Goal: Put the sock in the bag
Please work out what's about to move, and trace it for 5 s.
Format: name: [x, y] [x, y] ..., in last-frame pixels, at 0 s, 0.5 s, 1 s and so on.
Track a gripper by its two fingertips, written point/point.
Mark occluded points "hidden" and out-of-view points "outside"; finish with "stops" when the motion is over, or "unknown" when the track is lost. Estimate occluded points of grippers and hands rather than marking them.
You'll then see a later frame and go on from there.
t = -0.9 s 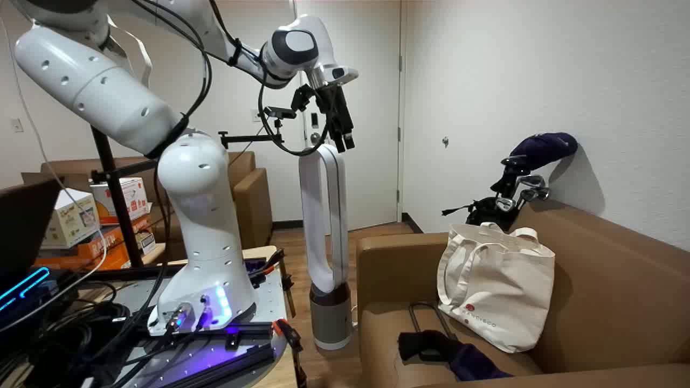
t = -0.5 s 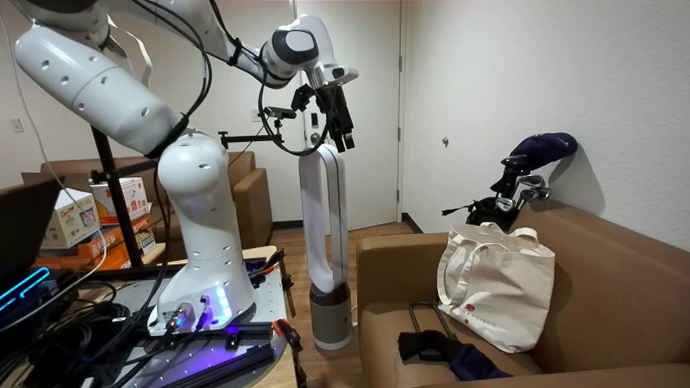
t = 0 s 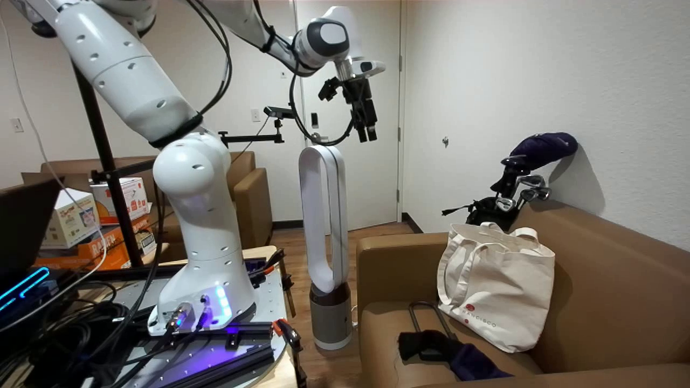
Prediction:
gripper: [374, 141]/[366, 142] [416, 170]/[414, 165] [450, 232]/[458, 221] [445, 241]/[457, 230] [443, 278]/[457, 268] [442, 319]/[459, 307] [442, 335]/[457, 320] [443, 339]/[458, 324] [450, 360]/[463, 344] [462, 364]/[472, 350] [472, 361]/[476, 356]

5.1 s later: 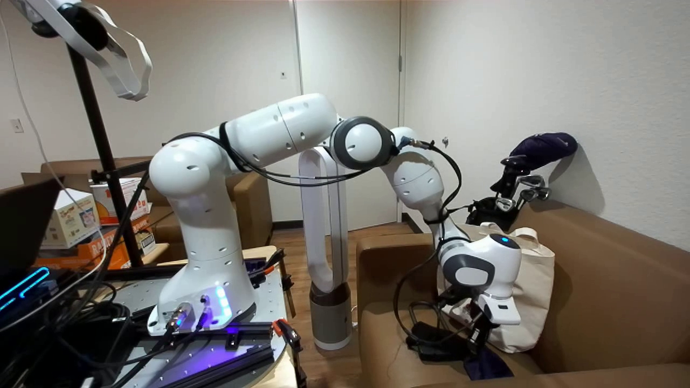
navy and black sock: [463, 352] [472, 321] [482, 290] [491, 258] [495, 220] [500, 181] [509, 204] [509, 227] hidden hidden hidden
gripper: [474, 358]/[476, 356] [477, 315]/[478, 314] [466, 269]/[466, 267] [478, 247]/[478, 246] [492, 175]/[492, 174] [491, 169]/[491, 168] [496, 201]/[496, 200] [493, 232]/[492, 228] [501, 232]/[499, 221] [508, 219]/[506, 209] [498, 243]/[493, 236]

